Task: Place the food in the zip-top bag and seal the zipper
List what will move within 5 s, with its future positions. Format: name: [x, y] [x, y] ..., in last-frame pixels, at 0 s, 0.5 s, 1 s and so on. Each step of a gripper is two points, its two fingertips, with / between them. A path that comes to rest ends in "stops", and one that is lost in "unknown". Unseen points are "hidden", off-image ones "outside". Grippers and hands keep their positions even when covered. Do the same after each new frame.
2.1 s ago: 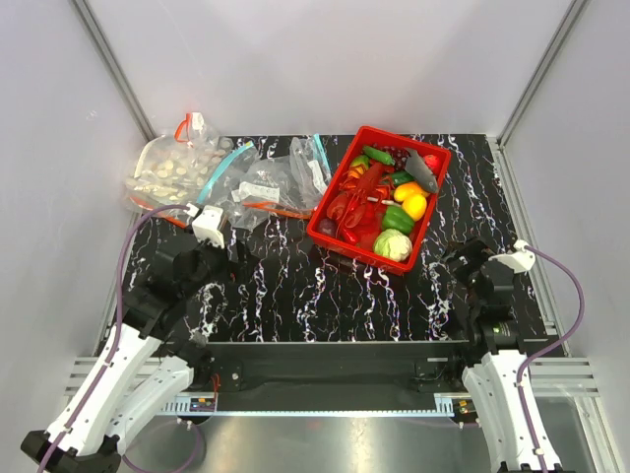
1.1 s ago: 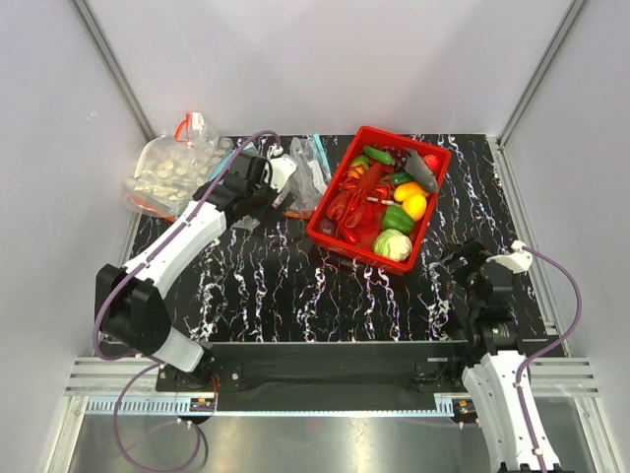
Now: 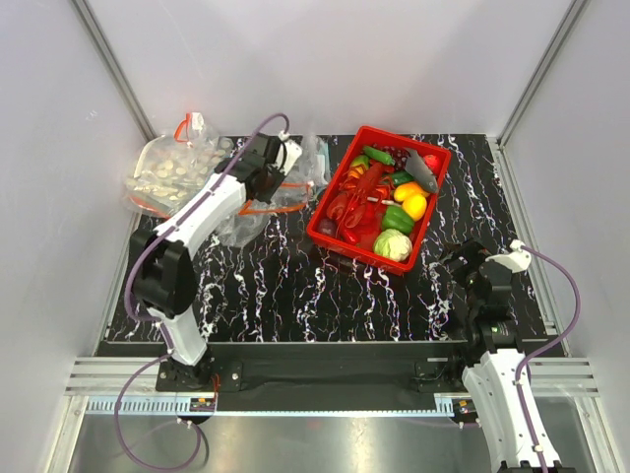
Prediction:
red toy lobster: [358, 195] [358, 195] [358, 195] [359, 195] [362, 194] [369, 190] [375, 200] [360, 253] [345, 279] [343, 276] [338, 279]
clear bag with orange zipper: [276, 197] [251, 224] [256, 221] [261, 221] [258, 221] [259, 225] [266, 219] [291, 232] [297, 229] [295, 233] [298, 245]
large clear bag with blue zipper: [234, 200] [210, 246] stops
robot's left gripper: [263, 193]/[263, 193] [249, 225]/[249, 225] [247, 219]/[247, 219] [249, 231]/[249, 231] [244, 229]/[244, 229] [247, 230]/[247, 230] [254, 214]/[254, 214] [287, 232]/[287, 232] [304, 235]/[304, 235] [315, 261]/[315, 261] [296, 244]/[296, 244]
robot's right gripper: [447, 243]/[470, 263] [433, 241]/[457, 253] [407, 199]/[427, 211] [366, 178]/[385, 194] [351, 179]/[368, 196] [362, 182]/[374, 190] [369, 189]/[382, 191] [356, 262]/[368, 258] [336, 286]/[348, 280] [334, 279]/[346, 272] [333, 290]/[344, 279]

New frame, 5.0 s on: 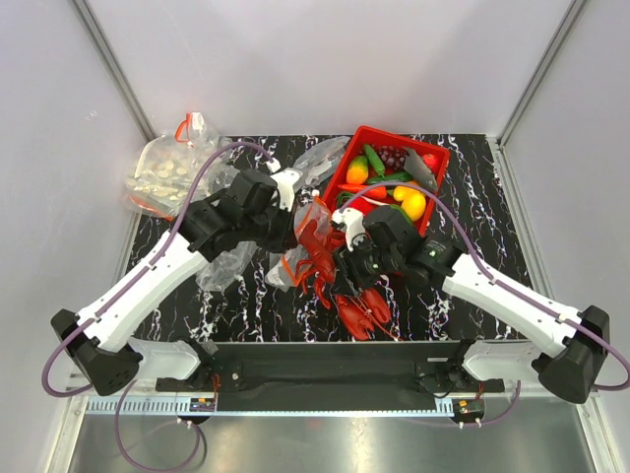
red toy lobster: [338, 279] [336, 278] [330, 273] [333, 269] [343, 271] [346, 287] [344, 302] [339, 308] [337, 310] [329, 311] [326, 313]
clear bag with orange zipper: [298, 246] [291, 256] [296, 255] [303, 243] [318, 239] [312, 262] [293, 286] stops
robot's left gripper: [296, 245]/[296, 245] [304, 268]/[304, 268] [322, 275]/[322, 275] [322, 271]/[322, 271] [328, 275]/[328, 275] [340, 278]/[340, 278] [337, 283]/[337, 283] [325, 291]/[325, 291] [327, 298]/[327, 298] stops
robot's right gripper: [333, 290]/[344, 279] [325, 284]/[336, 273] [315, 275]/[326, 265] [315, 273]/[327, 265] [331, 271]/[345, 265] [335, 283]/[354, 276] [341, 279]/[368, 273] [351, 309]/[377, 309] [347, 311]/[368, 314] [345, 312]/[352, 312] [338, 319]/[355, 317]

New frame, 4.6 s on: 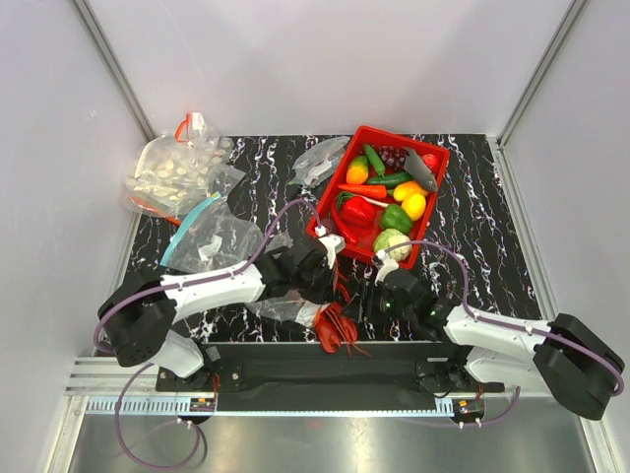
red toy lobster: [329, 311] [325, 313] [321, 311] [318, 308] [315, 318] [311, 329] [308, 329] [307, 329] [309, 329] stops
clear bag with orange zipper: [291, 284] [291, 283] [291, 277] [290, 271] [284, 293] [276, 318] [275, 316] [275, 314] stops
robot's left gripper: [334, 299]/[334, 299] [326, 299]/[326, 299] [321, 303]/[321, 303] [321, 300]/[321, 300] [318, 297]/[318, 297] [289, 280]/[310, 295] [295, 271]/[320, 286] [312, 279]/[335, 293] [317, 285]/[322, 287] [316, 280]/[316, 280] [313, 277]/[313, 277]
robot's right gripper: [342, 312]/[352, 311] [336, 321]/[354, 317] [329, 316]/[331, 315] [335, 306]/[335, 306] [328, 318]/[328, 318] [325, 325]/[325, 325] [328, 328]/[328, 328] [329, 331]/[329, 331] [333, 333]/[333, 333] [329, 336]/[349, 323] [327, 345]/[347, 334]

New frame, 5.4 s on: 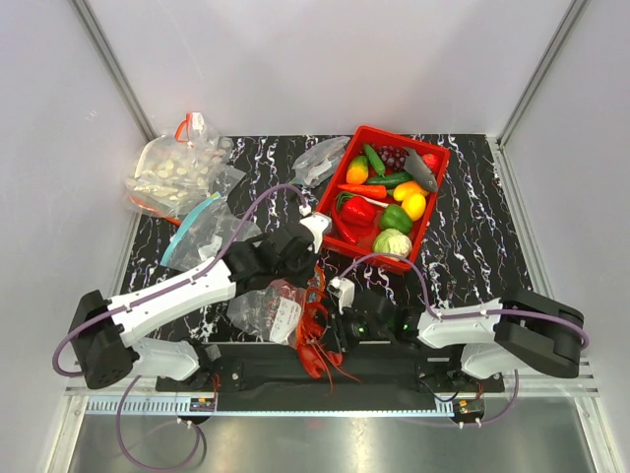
red toy lobster: [310, 327] [301, 315] [321, 299] [335, 290] [344, 283] [343, 280] [342, 278] [341, 276] [341, 275] [337, 269] [331, 266]
clear bag with orange zipper: [275, 306] [289, 301] [316, 280] [326, 280] [332, 275] [332, 270] [332, 266] [332, 261] [331, 259] [330, 258] [326, 259]
robot's left gripper: [312, 274]/[312, 274] [325, 271]/[325, 271] [338, 276]/[338, 276] [350, 274]/[350, 274] [333, 262]/[360, 281] [306, 297]/[330, 318] [293, 321]/[316, 337] [301, 309]/[320, 317] [304, 304]/[321, 310] [309, 313]/[309, 313] [332, 322]/[332, 322]
robot's right gripper: [318, 346]/[323, 342] [310, 325]/[314, 320] [326, 304]/[332, 300] [332, 297]/[339, 294] [343, 295]/[349, 293] [347, 289]/[354, 287] [349, 281]/[356, 280] [346, 279]/[352, 278] [345, 278]/[351, 278] [342, 274]/[349, 273] [330, 269]/[337, 268]

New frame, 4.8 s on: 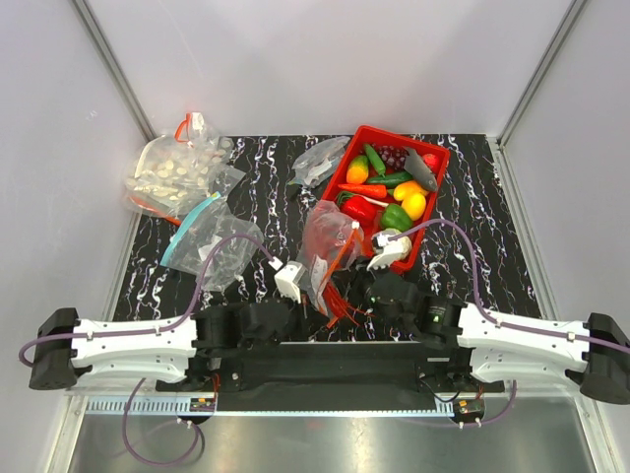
red toy lobster: [333, 264] [328, 270] [329, 279] [329, 295] [323, 298] [323, 298] [323, 298] [324, 299] [326, 289] [318, 267] [298, 269]
clear bag with orange zipper: [329, 255] [321, 264] [323, 274] [326, 290] [322, 294] [322, 294] [322, 292] [327, 295] [327, 286] [314, 268] [289, 268]
robot's left gripper: [328, 318]/[328, 318] [342, 324]/[342, 324] [339, 331]/[339, 331] [335, 334]/[335, 334] [324, 337]/[324, 337] [323, 336]/[323, 336] [318, 337]/[318, 337] [304, 323]/[304, 323] [308, 311]/[308, 311] [297, 275]/[297, 275] [294, 283]/[294, 283]
robot's right gripper: [333, 271]/[340, 270] [325, 270]/[332, 269] [321, 283]/[337, 281] [341, 294]/[341, 294] [359, 307]/[374, 306] [362, 313]/[382, 316] [354, 303]/[354, 303] [365, 286]/[365, 286] [369, 285]/[369, 285] [364, 254]/[364, 254] [345, 260]/[357, 258]

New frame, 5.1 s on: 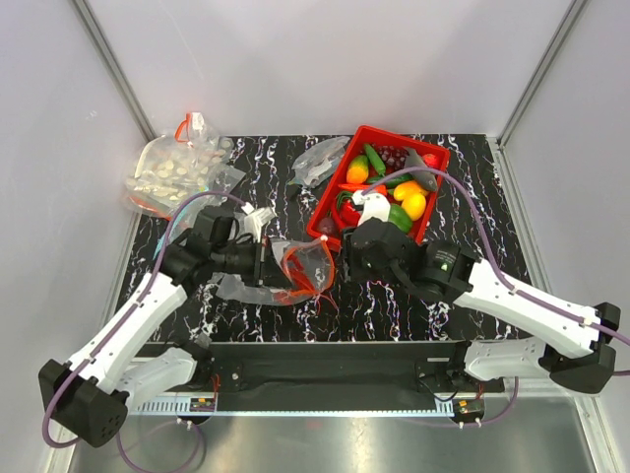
red toy lobster: [291, 277] [282, 273] [275, 275] [265, 280] [248, 294] [239, 298] [247, 304] [252, 308] [255, 312] [252, 317] [248, 320]
clear bag with orange zipper: [281, 273] [274, 274] [266, 276] [256, 282] [240, 297] [237, 300] [245, 305] [248, 310] [249, 314] [247, 317] [243, 319]
large clear bag with blue zipper: [205, 239] [203, 238] [202, 238] [199, 237] [192, 236] stops
robot's left gripper: [292, 285]/[292, 285] [286, 283]/[286, 283] [283, 285]/[283, 285] [280, 289]/[280, 289] [277, 294]/[277, 294] [278, 295]/[278, 295] [288, 294]/[288, 294] [293, 297]/[293, 297] [291, 304]/[291, 304] [287, 313]/[287, 313] [283, 319]/[283, 319]
robot's right gripper: [337, 263]/[350, 260] [299, 278]/[317, 271] [298, 288]/[298, 288] [275, 281]/[275, 281] [268, 279]/[268, 279] [260, 284]/[260, 284] [277, 274]/[277, 274] [269, 275]/[274, 278] [297, 273]/[317, 275] [307, 285]/[324, 284] [289, 297]/[293, 297]

